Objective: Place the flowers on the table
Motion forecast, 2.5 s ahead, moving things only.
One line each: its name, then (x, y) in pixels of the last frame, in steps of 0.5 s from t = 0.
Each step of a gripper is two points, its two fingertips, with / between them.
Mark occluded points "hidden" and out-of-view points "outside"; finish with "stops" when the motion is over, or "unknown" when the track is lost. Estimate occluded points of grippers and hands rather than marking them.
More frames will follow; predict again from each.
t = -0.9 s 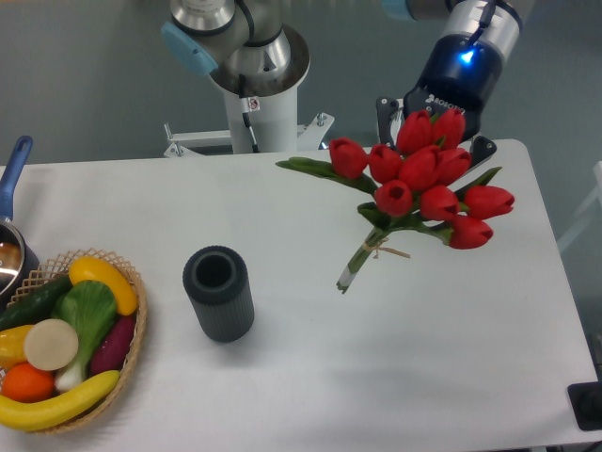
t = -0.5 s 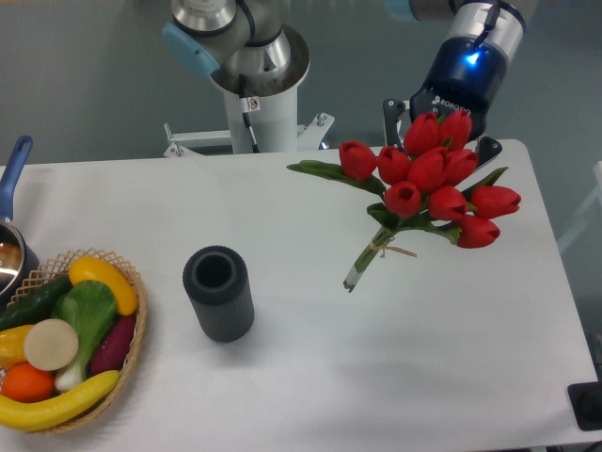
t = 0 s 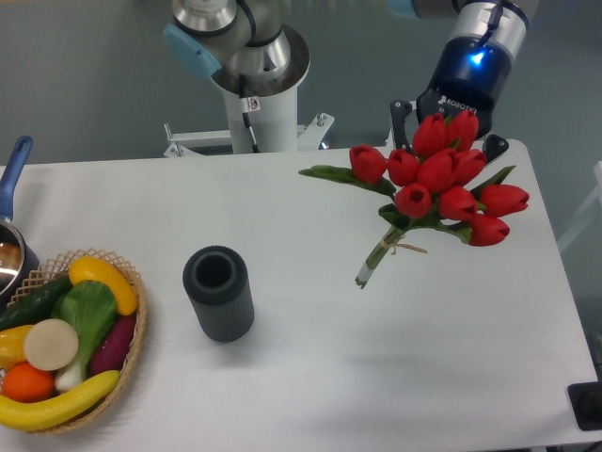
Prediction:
red tulip bouquet: (431, 191) (450, 216) (426, 252) (402, 287) (383, 319) (377, 333)
gripper: (423, 207)/(400, 198) (451, 225)/(428, 219) (444, 237)/(424, 233) (412, 271)/(396, 265) (395, 312)/(378, 302) (422, 332)/(375, 306)

